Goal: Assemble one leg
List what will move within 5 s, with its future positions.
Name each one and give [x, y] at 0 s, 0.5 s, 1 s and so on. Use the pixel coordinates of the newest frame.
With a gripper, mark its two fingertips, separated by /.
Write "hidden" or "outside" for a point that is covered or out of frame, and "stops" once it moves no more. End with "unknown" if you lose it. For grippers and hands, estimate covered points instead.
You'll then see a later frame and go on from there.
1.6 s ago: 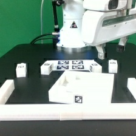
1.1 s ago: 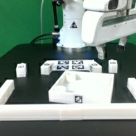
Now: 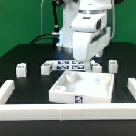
white square tabletop: [83, 88] [83, 88] [83, 88] [83, 88] [83, 87] [82, 87] [82, 87] [82, 87] [80, 89] [80, 89] [95, 91]
robot gripper: [89, 72]/[98, 62] [87, 77]/[96, 68] [85, 82]/[93, 72] [86, 82]/[94, 72] [88, 82]/[94, 72] [91, 81]/[96, 71] [87, 85]/[93, 75] [87, 85]/[91, 77] [88, 83]/[90, 79] [89, 82]/[90, 80] [92, 83]/[91, 81]

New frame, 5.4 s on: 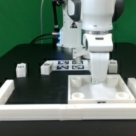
white square tabletop: [99, 91] [107, 91] stops
robot gripper: [95, 84]/[94, 81] [101, 85]/[100, 82] [101, 86]/[100, 81] [102, 88]/[100, 80] [101, 87]/[100, 77] [99, 78]/[102, 68] [96, 68]/[105, 60] [94, 66]/[112, 61] [96, 64]/[119, 61] [98, 61]/[124, 61] [99, 61]/[124, 60]

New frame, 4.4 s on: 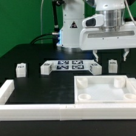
white table leg with tags: [113, 66] [113, 66] [113, 66] [113, 66] [113, 66] [113, 66] [113, 63] [113, 60] [116, 52] [118, 52] [120, 53]
robot gripper: [98, 62]/[124, 61] [99, 61]/[124, 60] [99, 60]/[123, 60] [99, 60]/[123, 60] [100, 63]/[124, 63] [106, 64]/[120, 64] [108, 62]/[119, 61] [108, 58]/[118, 58] [111, 50]/[122, 50] [112, 51]/[124, 50] [114, 52]/[127, 50]

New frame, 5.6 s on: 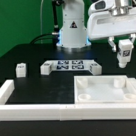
white square tabletop: [106, 91] [106, 91] [106, 91] [106, 91] [106, 91] [106, 91] [104, 91] [103, 91] stops
white table leg with tags: [125, 53] [124, 54] [126, 59] [133, 67] [135, 76] [134, 80] [131, 81] [128, 82] [126, 82] stops
robot gripper: [118, 51]/[131, 49] [116, 53]/[130, 50] [120, 57]/[131, 54] [131, 64]/[135, 61] [130, 74]/[135, 71] [126, 78]/[135, 75] [123, 80]/[135, 77] [118, 81]/[135, 78] [114, 82]/[135, 78] [115, 81]/[135, 77] [116, 80]/[135, 75]

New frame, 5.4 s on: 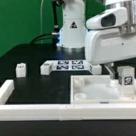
white square tabletop: [102, 91] [102, 91] [102, 91] [103, 91] [107, 91] stops
white table leg with tags: [126, 82] [126, 82] [125, 82] [126, 82] [130, 82] [131, 83] stops
robot gripper: [116, 79]/[135, 73] [115, 82]/[135, 75] [116, 82]/[134, 77] [118, 81]/[134, 79] [121, 79]/[135, 82] [124, 78]/[135, 85] [120, 79]/[135, 85] [118, 84]/[135, 82] [124, 84]/[135, 82] [124, 84]/[135, 83] [124, 80]/[135, 87]

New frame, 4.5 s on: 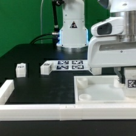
robot gripper: [124, 84]/[135, 83] [124, 80]/[135, 87] [126, 79]/[133, 86] [124, 81]/[135, 85] [121, 83]/[135, 83] [126, 84]/[135, 83] [124, 82]/[135, 84] [124, 80]/[135, 87] [122, 79]/[135, 89] [118, 81]/[135, 86] [120, 83]/[135, 84]

